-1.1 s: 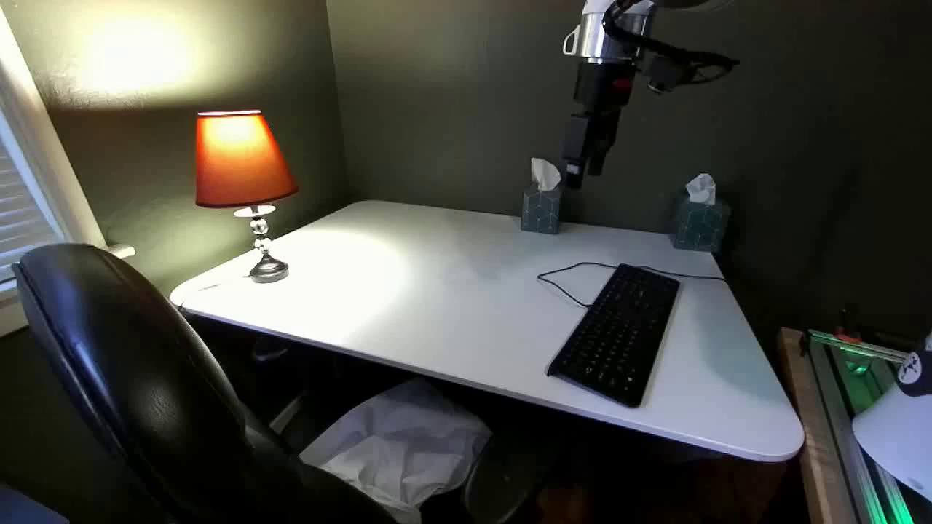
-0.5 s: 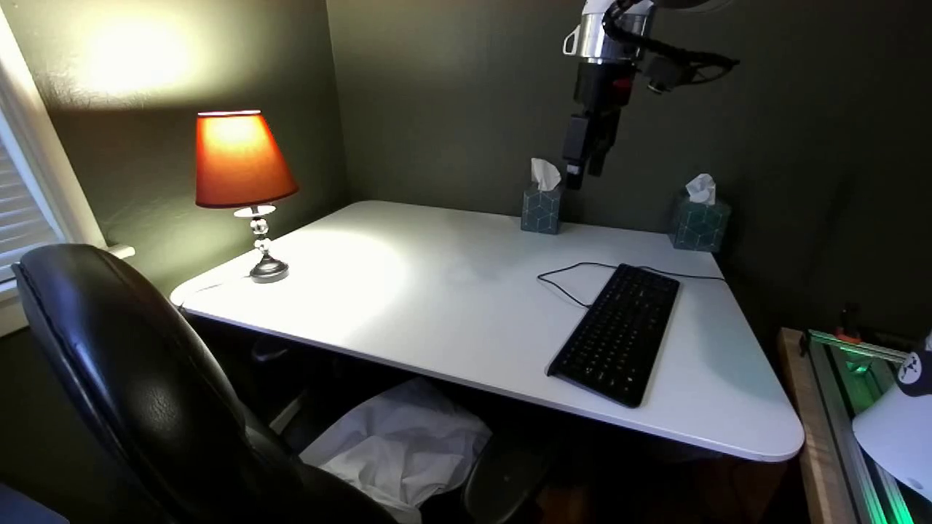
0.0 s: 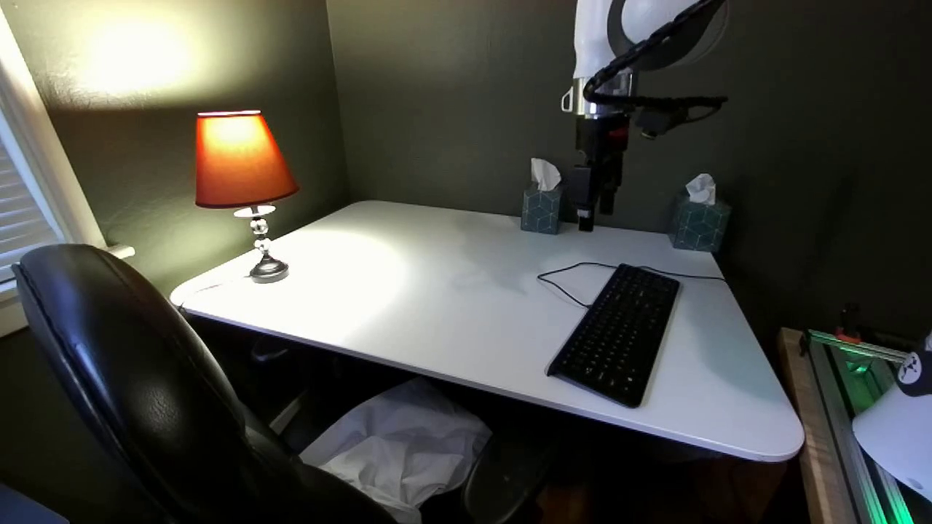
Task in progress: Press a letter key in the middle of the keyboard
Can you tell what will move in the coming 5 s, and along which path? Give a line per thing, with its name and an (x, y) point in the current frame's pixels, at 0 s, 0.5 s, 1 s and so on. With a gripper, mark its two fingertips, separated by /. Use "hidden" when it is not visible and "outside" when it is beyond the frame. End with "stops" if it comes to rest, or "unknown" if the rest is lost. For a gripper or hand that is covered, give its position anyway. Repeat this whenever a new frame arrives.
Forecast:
gripper: (605, 214)/(587, 230) (628, 252)/(613, 271) (633, 271)/(624, 289) (628, 291)/(626, 295) (628, 297)/(628, 297) (631, 302)/(630, 302) (631, 306)/(631, 307) (628, 309)/(628, 309) stops

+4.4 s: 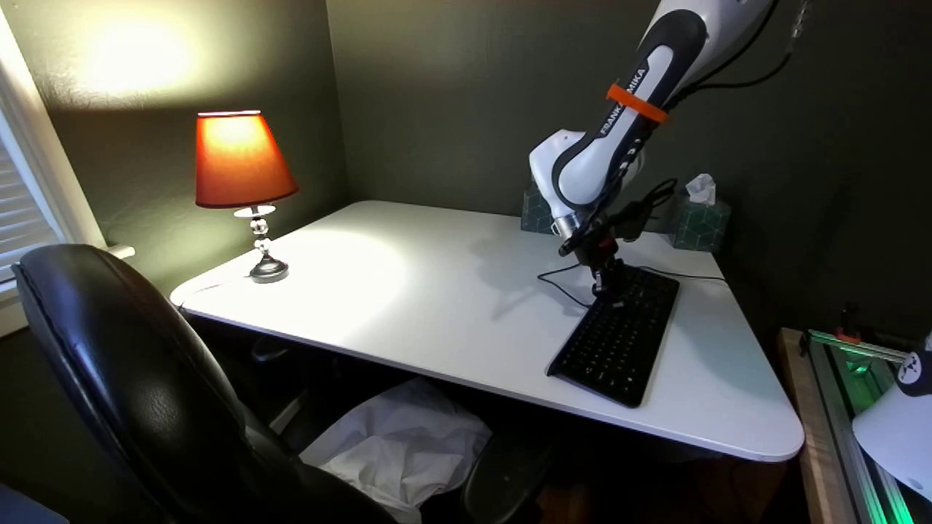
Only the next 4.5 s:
gripper: (627, 314)/(627, 314) (624, 314)/(624, 314) (622, 314)/(622, 314) (619, 315)/(619, 315) (619, 316)/(619, 316) (619, 316)/(619, 316) (618, 314)/(618, 314) (616, 308)/(614, 312) (613, 292)/(606, 310) (610, 283)/(599, 305)

